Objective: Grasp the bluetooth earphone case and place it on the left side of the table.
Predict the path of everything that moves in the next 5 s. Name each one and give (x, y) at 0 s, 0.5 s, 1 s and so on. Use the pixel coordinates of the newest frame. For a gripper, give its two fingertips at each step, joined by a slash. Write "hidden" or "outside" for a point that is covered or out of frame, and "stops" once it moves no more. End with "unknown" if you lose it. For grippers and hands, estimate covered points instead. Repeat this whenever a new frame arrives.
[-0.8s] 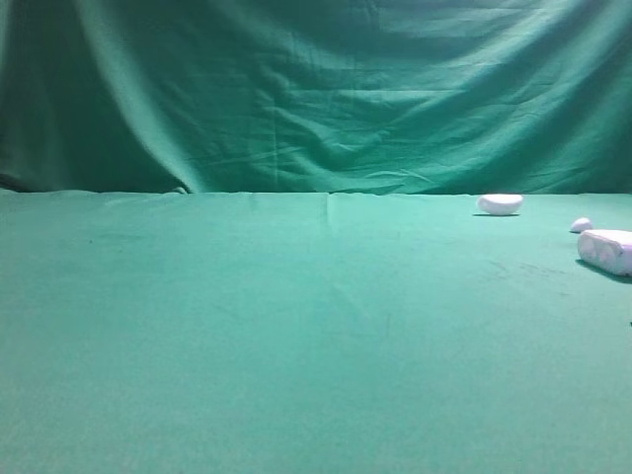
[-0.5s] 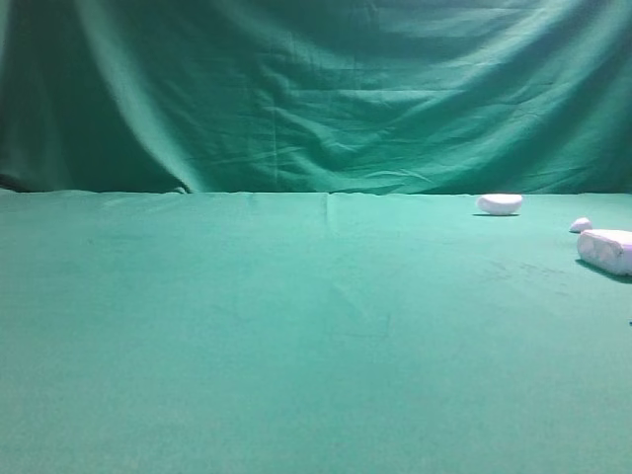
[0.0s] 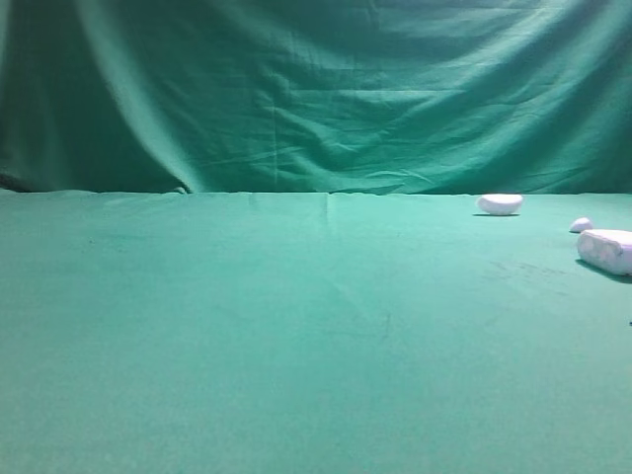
white earphone case: (610, 252) (610, 252) (610, 252) (610, 252) (610, 252) (610, 252) (610, 252) (612, 218) (340, 90) (106, 176) (56, 232)
black robot gripper: outside outside outside outside outside (574, 236)/(630, 236) (565, 264)/(630, 264) (576, 232)/(630, 232) (307, 96)/(365, 93) (69, 187)/(137, 178) (10, 224)/(108, 221)

